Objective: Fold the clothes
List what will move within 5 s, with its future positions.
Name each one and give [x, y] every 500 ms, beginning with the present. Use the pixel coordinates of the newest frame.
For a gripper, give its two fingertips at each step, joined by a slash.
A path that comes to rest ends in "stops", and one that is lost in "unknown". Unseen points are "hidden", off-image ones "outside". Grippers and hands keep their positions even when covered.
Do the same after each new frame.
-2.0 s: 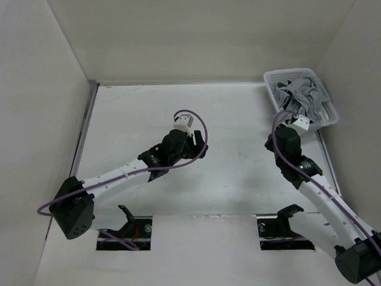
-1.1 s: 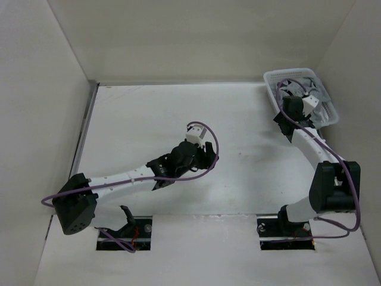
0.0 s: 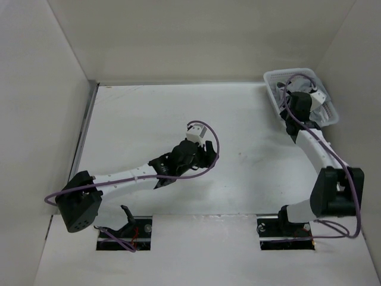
grey tank top: [302, 98] [257, 99] [185, 152] [191, 158] [191, 158] [191, 158] [191, 158] [231, 133] [238, 172] [225, 168] [230, 164]
robot's left gripper: [207, 152]/[218, 155] [179, 134]/[190, 131] [133, 133]/[141, 126] [162, 152]/[170, 149] [183, 146]/[196, 148] [184, 150]/[195, 152] [187, 150]/[188, 151] [143, 118]/[144, 118] [161, 128]/[172, 126] [197, 168]/[205, 166] [202, 163]/[211, 162]
robot's right gripper: [289, 111]/[289, 111] [285, 34]/[285, 34] [220, 80]/[220, 80] [213, 98]/[218, 100] [209, 142]/[217, 144] [214, 139]/[221, 141] [216, 141]/[216, 141] [245, 91]/[245, 91] [230, 108]/[230, 108] [255, 106]/[255, 106] [249, 109]/[249, 109]

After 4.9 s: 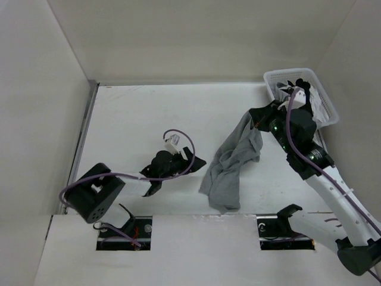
grey tank top: [230, 164] [230, 163] [229, 158] [226, 153] [203, 150] [195, 147] [195, 144] stops
robot's left gripper: [196, 163]/[205, 161] [205, 160]/[217, 162] [205, 147]/[206, 147] [188, 156]/[190, 157] [164, 141]/[166, 140] [153, 123]/[163, 117] [204, 159]/[208, 158] [204, 174]/[208, 171] [208, 170]/[211, 167] [208, 172]/[210, 171] [199, 165]/[201, 164]
robot's right gripper: [251, 109]/[251, 109] [250, 108]/[250, 108] [250, 109]/[250, 109] [260, 114]/[260, 114] [223, 93]/[223, 93] [228, 79]/[234, 82] [235, 142]/[235, 142] [243, 148]/[243, 148] [240, 152]/[240, 152] [240, 151]/[240, 152] [223, 171]/[230, 172]

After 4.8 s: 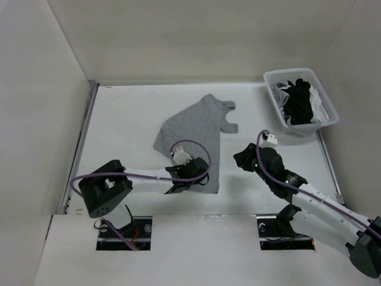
grey tank top: [194, 141] [194, 142] [193, 142] [193, 142] [192, 143] [190, 130] [188, 90] [186, 50] [190, 69] [196, 129] [189, 154]
robot's left gripper: [205, 172]/[206, 170] [184, 159]/[185, 158] [168, 176]/[169, 175] [167, 176]/[168, 175] [149, 138]/[150, 137] [73, 88]/[74, 88] [142, 94]/[144, 93] [134, 7]/[135, 6] [117, 38]/[118, 36] [142, 152]/[143, 151] [125, 165]/[127, 164]
robot's right gripper: [234, 155]/[238, 156] [216, 191]/[222, 191] [215, 193]/[220, 194] [216, 189]/[218, 189] [224, 153]/[224, 153] [284, 86]/[284, 86] [238, 75]/[238, 75] [241, 10]/[241, 10] [259, 36]/[259, 36] [231, 170]/[231, 170] [232, 207]/[232, 207]

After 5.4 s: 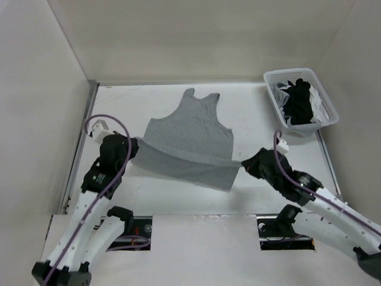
grey tank top: [189, 144] [190, 133] [192, 126] [193, 125] [193, 125] [193, 125] [190, 131] [178, 156] [180, 172] [189, 161] [189, 152]
robot's left gripper: [134, 140]/[135, 139] [143, 88]/[144, 86] [152, 89]/[155, 86] [138, 130]/[144, 124] [137, 146]/[142, 139] [142, 141]/[144, 139] [141, 138]/[142, 137] [106, 112]/[107, 111] [117, 134]/[118, 133] [143, 124]/[144, 123] [146, 108]/[147, 107]
robot's right gripper: [243, 162]/[243, 162] [241, 106]/[241, 106] [237, 97]/[237, 97] [240, 114]/[245, 117] [234, 156]/[239, 159] [229, 151]/[233, 154] [231, 150]/[231, 150] [254, 147]/[254, 147] [238, 164]/[238, 164] [238, 137]/[238, 137] [236, 116]/[236, 116]

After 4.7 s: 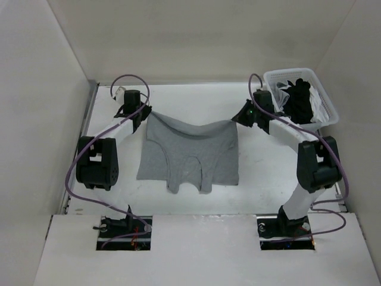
grey tank top: [189, 152] [189, 152] [189, 153] [189, 156] [189, 159] [189, 159] [197, 162] [196, 164] [191, 162] stops
robot's left gripper: [149, 109]/[149, 108] [140, 117]/[141, 116] [130, 139]/[130, 137] [127, 162]/[129, 157] [164, 146]/[168, 142] [184, 160]/[189, 157] [187, 160]/[192, 158] [156, 139]/[160, 136] [148, 140]/[151, 136] [186, 159]/[189, 158] [166, 162]/[168, 161]
robot's right gripper: [233, 119]/[233, 119] [238, 124]/[238, 124] [240, 151]/[240, 151] [236, 176]/[237, 177] [237, 166]/[245, 170] [230, 161]/[232, 163] [238, 161]/[238, 161] [198, 145]/[198, 145] [165, 144]/[174, 145] [196, 145]/[196, 145] [182, 142]/[182, 142]

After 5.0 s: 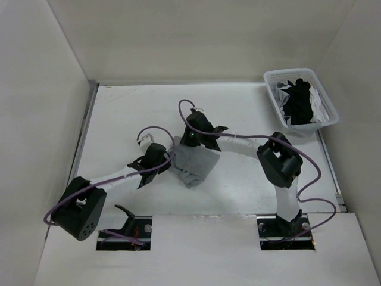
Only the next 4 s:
grey tank top: [191, 161] [188, 161] [186, 160] [185, 160] [185, 160] [177, 138] [119, 108] [105, 102] [105, 102]
robot's left gripper: [166, 162]/[168, 161] [160, 157]/[163, 155] [159, 158]/[161, 156] [156, 158]/[160, 155] [163, 176]/[175, 169] [179, 138]/[180, 136] [115, 101]/[116, 99] [98, 118]/[102, 107] [145, 135]/[154, 126]
robot's right gripper: [182, 142]/[182, 142] [186, 140]/[186, 140] [178, 146]/[178, 146] [185, 131]/[185, 131] [195, 143]/[204, 143] [199, 155]/[209, 155] [206, 155]/[215, 156] [205, 156]/[217, 156] [212, 152]/[216, 152]

